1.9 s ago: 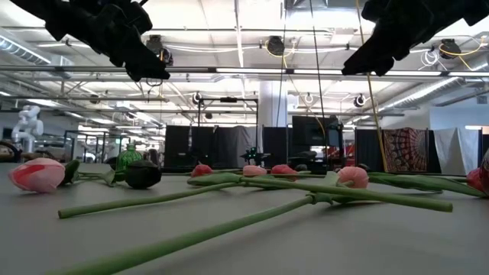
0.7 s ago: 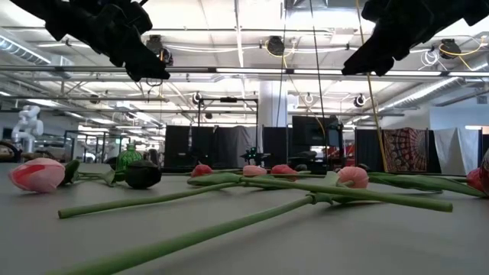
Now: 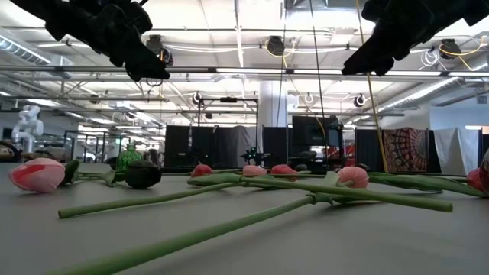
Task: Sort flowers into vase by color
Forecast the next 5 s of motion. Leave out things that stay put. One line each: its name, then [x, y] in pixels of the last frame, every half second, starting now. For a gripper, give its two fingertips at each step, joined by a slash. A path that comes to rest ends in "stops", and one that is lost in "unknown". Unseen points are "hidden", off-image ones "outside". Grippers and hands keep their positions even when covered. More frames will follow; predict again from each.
robot's right gripper: [344, 67]/[342, 73] [339, 59]/[337, 66] [334, 42]/[332, 51] [362, 2]/[351, 17] outside outside outside outside outside outside outside

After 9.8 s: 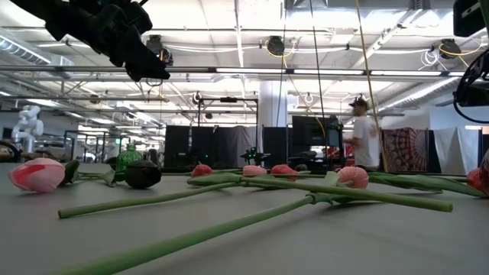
robot's right gripper: outside outside outside outside outside outside outside outside outside/[405, 0] [381, 28]/[381, 34] [381, 30]/[381, 36]

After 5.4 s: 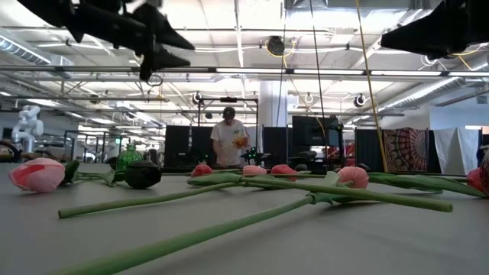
robot's left gripper: [190, 66]/[195, 52] [207, 86]/[213, 73] [205, 83]/[210, 72] [204, 77]/[208, 67] [206, 66]/[205, 53] [173, 42]/[166, 26] [153, 38]/[143, 22] [142, 54]/[131, 39] [136, 57]/[123, 42] stops
robot's right gripper: [382, 41]/[381, 45] [375, 47]/[377, 51] [357, 40]/[362, 46] [347, 60]/[353, 67] [346, 97]/[355, 104] [323, 123]/[333, 129] [299, 131]/[309, 136] [295, 143]/[306, 145] [296, 154]/[307, 156] [289, 170]/[300, 172] [286, 169]/[297, 172]

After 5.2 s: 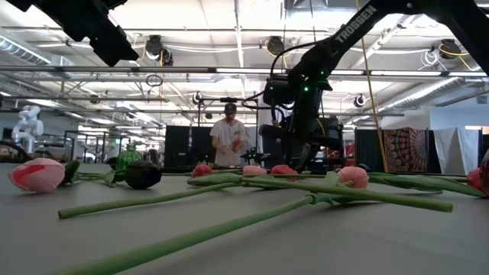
dark-budded artificial flower: [315, 173] [315, 173] [315, 173] [301, 173] [297, 173] [293, 140] [303, 74] [344, 39] [382, 40] [386, 41] [381, 41]
red tulip with long stem: [306, 187] [306, 187] [306, 187] [319, 183] stops
red tulip with long stem: [200, 190] [200, 190] [200, 190] [212, 187] stops
robot's left gripper: [136, 58]/[123, 42] [136, 58]/[123, 42] [135, 58]/[122, 43] [135, 59]/[122, 43] [135, 59]/[122, 43] [135, 59]/[123, 44] [136, 60]/[124, 44] [138, 61]/[127, 47] [140, 62]/[130, 49] [144, 66]/[138, 56] [145, 68]/[142, 58]
robot's right gripper: [288, 170]/[299, 172] [287, 171]/[298, 173] [288, 180]/[299, 181] [291, 181]/[295, 181] [293, 179]/[293, 179] [285, 137]/[285, 137] [290, 72]/[290, 72] [333, 34]/[333, 34] [379, 36]/[379, 36] [387, 60]/[387, 60] [375, 35]/[375, 35]

